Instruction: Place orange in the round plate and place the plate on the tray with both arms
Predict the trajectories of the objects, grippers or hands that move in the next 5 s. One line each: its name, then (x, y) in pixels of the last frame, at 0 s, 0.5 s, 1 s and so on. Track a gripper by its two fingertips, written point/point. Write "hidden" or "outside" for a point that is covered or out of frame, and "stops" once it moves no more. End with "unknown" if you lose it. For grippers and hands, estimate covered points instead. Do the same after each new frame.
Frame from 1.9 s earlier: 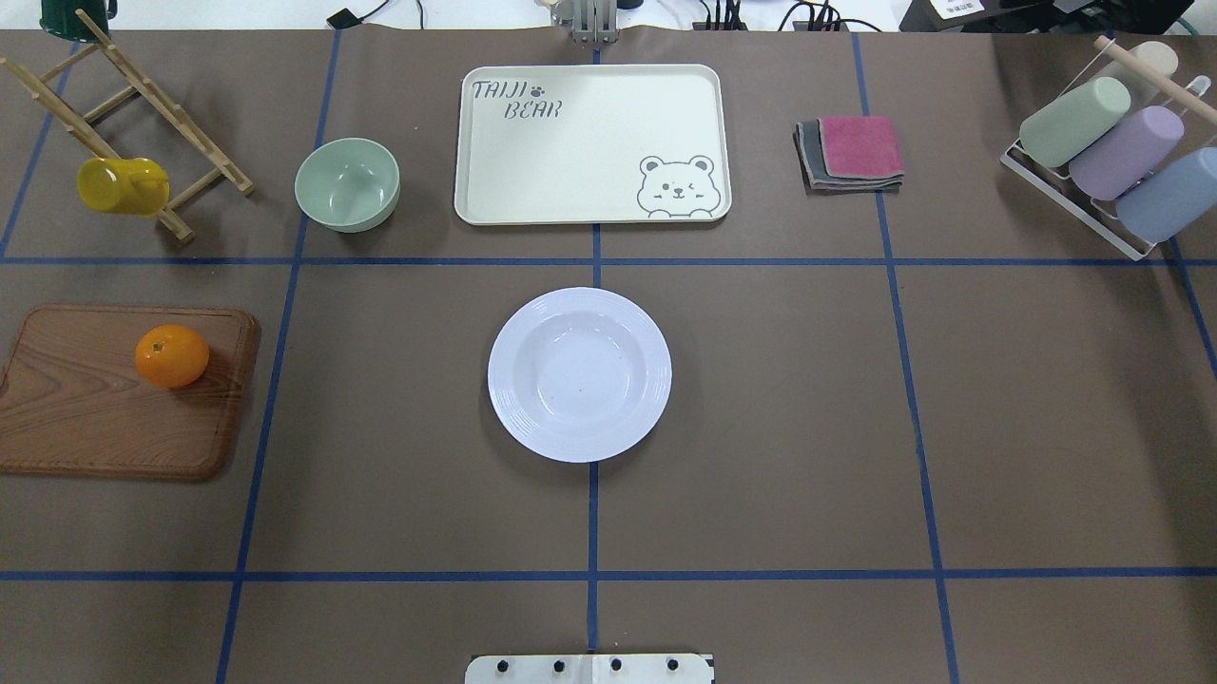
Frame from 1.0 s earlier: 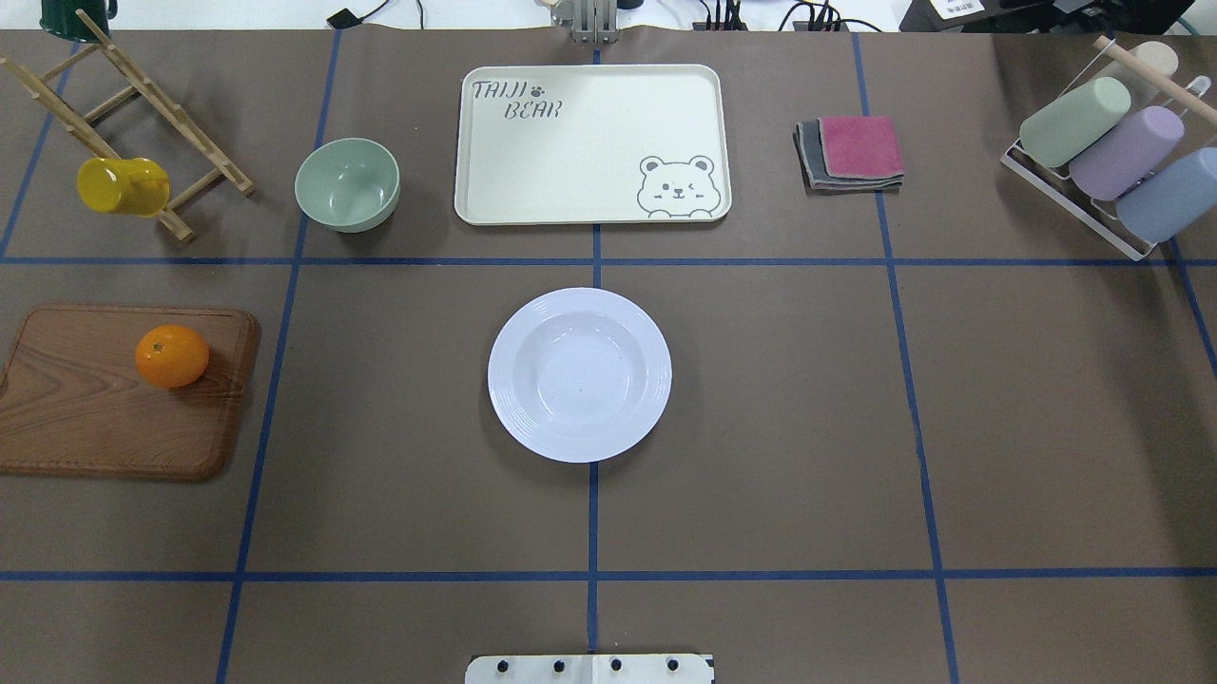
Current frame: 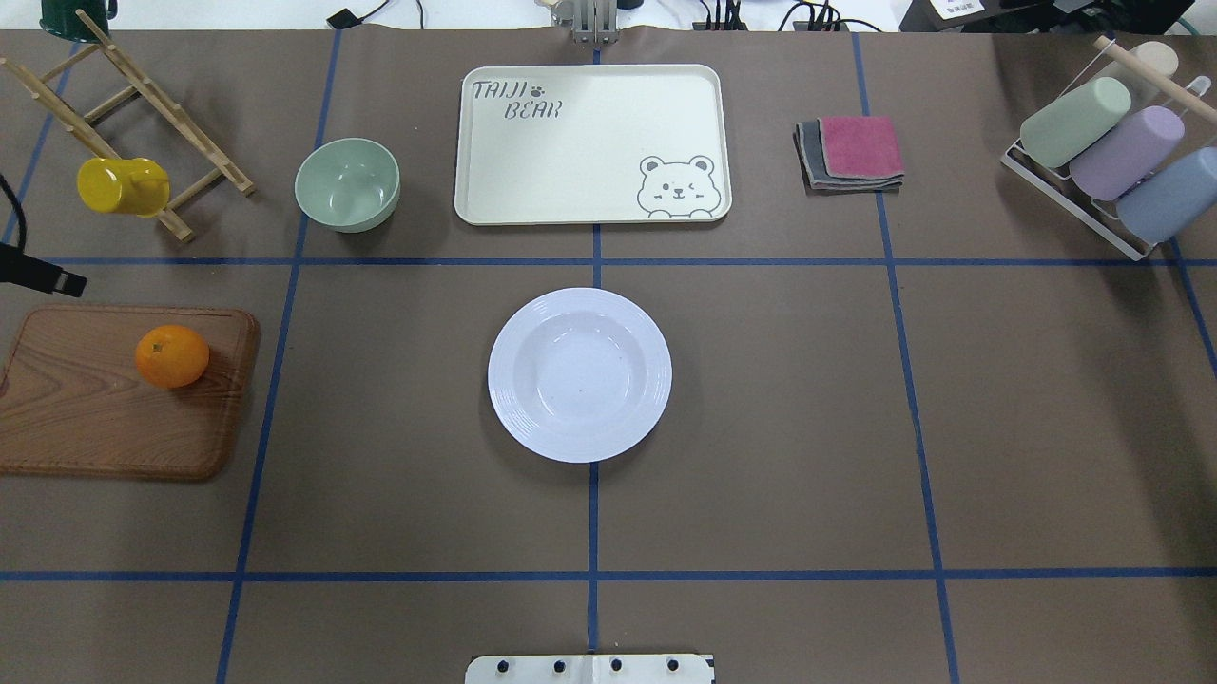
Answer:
orange: (171, 355) (171, 355) (171, 355) (171, 355) (192, 348) (242, 327) (407, 344) (525, 359) (558, 368) (586, 376) (586, 376)
robot's left gripper: (15, 263)/(75, 287) (109, 315)/(174, 336) (133, 339)/(198, 360) (144, 339)/(208, 360) (165, 335)/(217, 354) (224, 307)/(276, 324) (382, 301)/(441, 311) (523, 350)/(584, 355) (551, 362)/(607, 368) (557, 349)/(627, 356) (460, 278)/(536, 293)
robot's right gripper: outside outside outside outside outside outside outside (1206, 265)/outside (1094, 257)/(1157, 255) (1026, 255)/(1089, 266) (923, 247)/(984, 275)

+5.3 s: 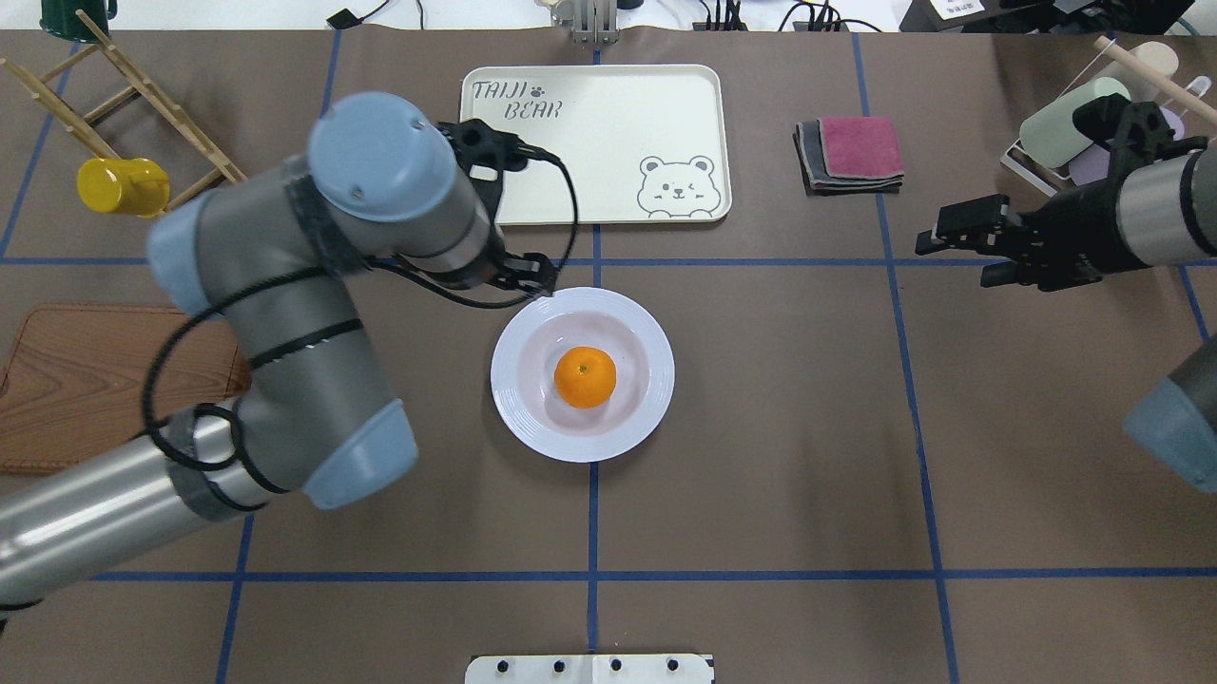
orange: (586, 376) (586, 376) (586, 376) (586, 376) (586, 376) (586, 376) (583, 354) (578, 305) (573, 256) (585, 201) (598, 145)
white round plate: (582, 374) (582, 374) (582, 374) (582, 374) (582, 374) (582, 374) (582, 357) (581, 319) (580, 280) (589, 222) (599, 163)
robot's left gripper: (336, 233)/(411, 258) (46, 173)/(119, 207) outside outside outside outside outside outside outside outside outside
robot's right gripper: (865, 248)/(918, 292) (785, 281)/(825, 338) (731, 350)/(761, 408) (665, 399)/(692, 454) (650, 411)/(680, 459) (642, 400)/(666, 439) (627, 387)/(648, 420) (627, 383)/(631, 389) (636, 313)/(637, 316) (646, 214)/(646, 217) (636, 149)/(636, 152)

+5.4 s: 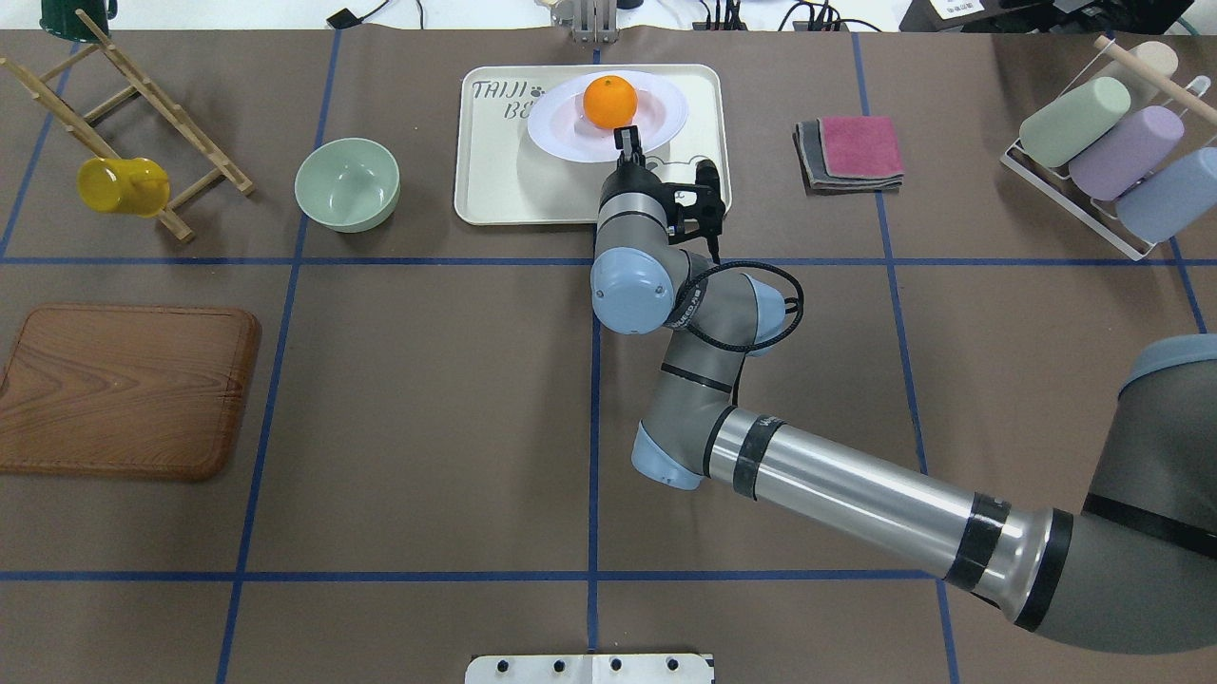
robot's right gripper: (635, 145)/(636, 149) (630, 146)/(651, 196) (694, 169)/(750, 210) (889, 131)/(967, 138) (1148, 161)/outside outside outside stops

